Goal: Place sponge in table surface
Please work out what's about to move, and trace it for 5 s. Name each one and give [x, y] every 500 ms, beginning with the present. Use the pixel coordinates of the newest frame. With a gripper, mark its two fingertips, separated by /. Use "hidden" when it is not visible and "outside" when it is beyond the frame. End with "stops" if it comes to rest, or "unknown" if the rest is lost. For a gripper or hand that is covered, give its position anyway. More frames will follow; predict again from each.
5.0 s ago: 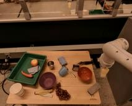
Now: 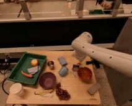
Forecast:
robot's right gripper: [83, 67]/[72, 57] [80, 65]/[69, 56] [78, 64]/[66, 56] [76, 63]/[64, 56] [74, 63]/[63, 56] [73, 63]/[61, 56] [72, 63]/[61, 57] [71, 64]/[59, 58] [70, 64]/[59, 59] [70, 63]/[58, 59] [68, 62]/[57, 59]

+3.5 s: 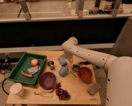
blue sponge: [62, 61] [63, 61] [63, 61] [63, 62] [63, 61] [63, 61] [64, 60] [64, 60] [64, 60] stops
robot's right gripper: [71, 64]/[59, 58] [70, 64]/[59, 59] [70, 63]/[58, 59] [68, 62]/[57, 59] [68, 63]/[57, 60] [68, 62]/[58, 60] [66, 63]/[62, 62] [66, 61]/[65, 61] [65, 60]/[64, 60] [66, 60]/[64, 60] [67, 59]/[65, 59]

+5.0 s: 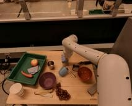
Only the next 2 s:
robot's right gripper: [67, 59]/[65, 59] [68, 59]/[65, 58] [67, 57]/[67, 57] [70, 58]/[64, 57] [72, 58]/[60, 57]

